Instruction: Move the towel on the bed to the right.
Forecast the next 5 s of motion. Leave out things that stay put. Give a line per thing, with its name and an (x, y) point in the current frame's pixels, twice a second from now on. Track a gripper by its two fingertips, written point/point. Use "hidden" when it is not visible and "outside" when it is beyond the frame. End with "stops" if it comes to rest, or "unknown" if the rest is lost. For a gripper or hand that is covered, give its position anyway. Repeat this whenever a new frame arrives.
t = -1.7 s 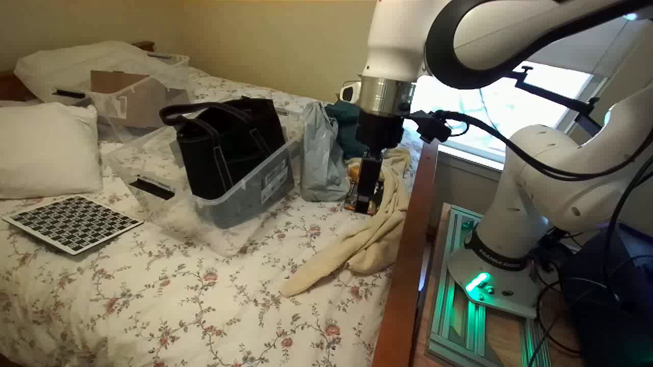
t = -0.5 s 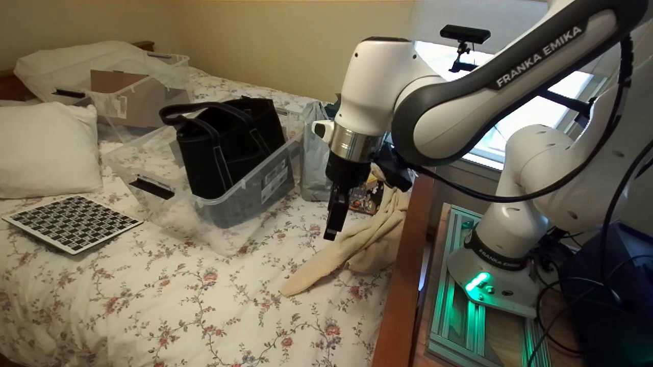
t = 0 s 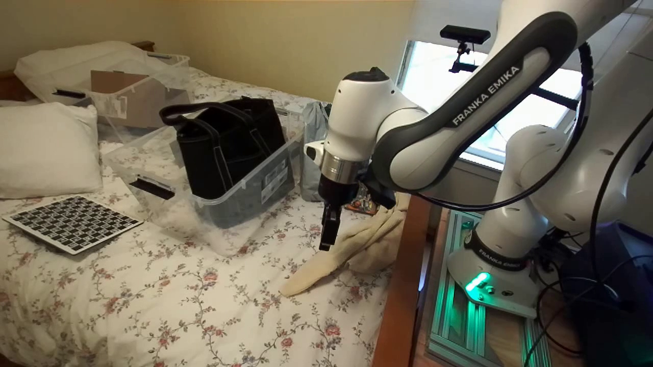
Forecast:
cream towel: (365, 232) (365, 232) (365, 232) (365, 232) (365, 232) (365, 232) (364, 232) (359, 226) (353, 220) (347, 214) (341, 207)
gripper: (326, 221)/(323, 247) (325, 223)/(329, 253) (327, 225)/(338, 253) (328, 232)/(339, 259) (327, 246)/(337, 272) (322, 260)/(328, 275) (320, 261)/(321, 264) (312, 227)/(312, 231) (294, 197)/(294, 201) (290, 192)/(290, 196) (286, 181)/(285, 184)

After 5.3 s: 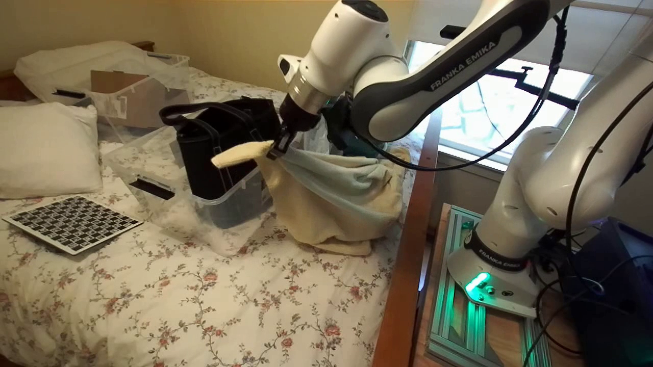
cream towel: (330, 195) (315, 173) (303, 159) (292, 147) (306, 156) (322, 168) (337, 178) (342, 180) (344, 186) (348, 195) (349, 201)
gripper: (272, 154)/(270, 158) (257, 110)/(254, 113) (242, 74)/(239, 76) (230, 40)/(227, 42) (233, 49)/(229, 52) (284, 94)/(282, 97) (339, 103)/(336, 106) (350, 103)/(348, 107) (369, 106)/(367, 109) (340, 125)/(329, 138) (314, 140)/(296, 163)

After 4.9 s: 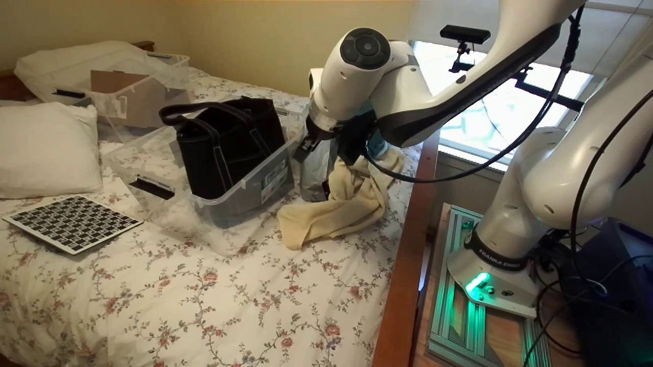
gripper: (317, 135)/(300, 157) (314, 158)/(298, 180) (317, 176)/(306, 198) (318, 192)/(313, 215) (314, 201)/(313, 224) (314, 211)/(316, 231) (311, 212)/(311, 221) (309, 171)/(309, 171) (319, 184)/(318, 192) (320, 204)/(320, 224) (315, 215)/(317, 237)

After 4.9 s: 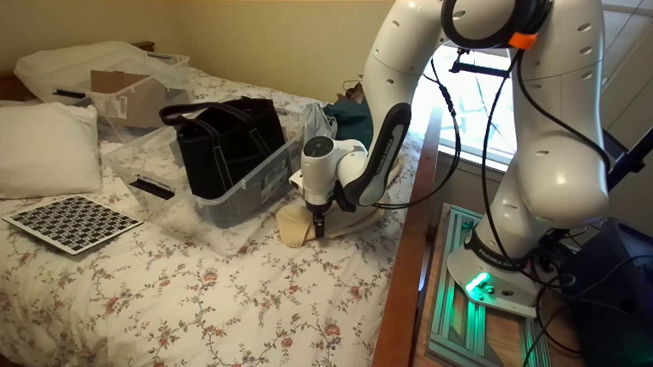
cream towel: (349, 202) (349, 203) (347, 200) (351, 184) (368, 175) (373, 179) (377, 183) stops
gripper: (317, 213)/(319, 236) (315, 222)/(316, 238) (310, 215)/(310, 221) (318, 176)/(317, 181) (344, 150)/(342, 155) (364, 148)/(360, 152) (374, 155)/(370, 158) (376, 155)/(366, 162) (373, 137)/(351, 149) (366, 134)/(342, 146) (356, 140)/(331, 153)

